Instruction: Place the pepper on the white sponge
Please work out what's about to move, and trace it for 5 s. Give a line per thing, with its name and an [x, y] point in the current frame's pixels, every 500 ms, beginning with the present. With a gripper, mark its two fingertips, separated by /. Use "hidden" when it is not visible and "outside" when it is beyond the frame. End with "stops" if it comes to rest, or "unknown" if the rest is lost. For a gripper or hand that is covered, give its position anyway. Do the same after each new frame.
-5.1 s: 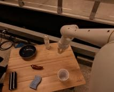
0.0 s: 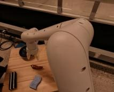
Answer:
robot's right gripper: [29, 59]/[39, 60] [26, 60]/[38, 61] [23, 63]/[37, 60] [21, 66]/[34, 60] [20, 68]/[33, 62] [20, 69]/[33, 62] [24, 69]/[36, 62] [30, 68]/[42, 63] [32, 68]/[44, 64] [28, 67]/[40, 62] [26, 67]/[38, 62]

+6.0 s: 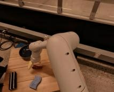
dark red pepper: [37, 67] [37, 68] [37, 70] [37, 71] [37, 72] [37, 74] [37, 75] [37, 76] [37, 78] [35, 78] [36, 79]
robot's right gripper: [29, 70]/[40, 65] [32, 70]/[37, 68] [34, 70]/[34, 69] [33, 70]/[33, 69] [31, 67]/[31, 66] [34, 69]/[35, 68] [36, 71]/[36, 71] [35, 74]/[36, 73] [34, 76]/[35, 76] [33, 77]/[34, 77] [33, 79]/[34, 78]

